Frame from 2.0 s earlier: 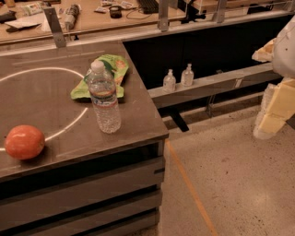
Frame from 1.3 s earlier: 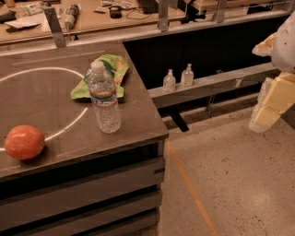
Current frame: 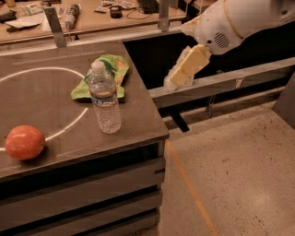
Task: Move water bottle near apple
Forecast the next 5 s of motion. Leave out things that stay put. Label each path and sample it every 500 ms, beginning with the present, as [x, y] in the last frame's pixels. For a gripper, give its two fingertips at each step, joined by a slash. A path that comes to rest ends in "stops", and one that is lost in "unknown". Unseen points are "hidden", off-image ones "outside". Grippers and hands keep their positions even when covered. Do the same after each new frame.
clear plastic water bottle: [104, 98] [104, 98] [104, 98] [104, 98] [104, 98] [104, 98] [104, 98] [102, 97] [98, 94] [79, 75] [55, 56]
robot gripper with yellow fingers: [169, 88]/[182, 29] [140, 89]/[150, 38] [135, 90]/[144, 40] [131, 93]/[136, 41] [119, 100]/[116, 43] [108, 106]/[101, 49] [100, 111]/[96, 60] [92, 102]/[94, 74] [87, 94]/[88, 71] [67, 75]/[69, 50] [41, 55]/[44, 29]

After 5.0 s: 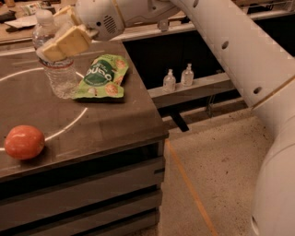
clear plastic water bottle: [55, 56] [34, 52] [23, 57] [18, 68] [19, 83] [14, 87] [10, 93] [12, 95] [14, 98] [12, 99] [10, 100]
robot gripper with yellow fingers: [41, 55]/[44, 29] [17, 50]/[20, 23] [5, 56]/[8, 29] [0, 67]/[3, 42] [0, 80]/[4, 58] [0, 85]/[1, 64] [0, 90]/[0, 70] [0, 93]/[0, 73] [0, 96]/[0, 76] [1, 100]/[0, 75] [2, 107]/[0, 68]

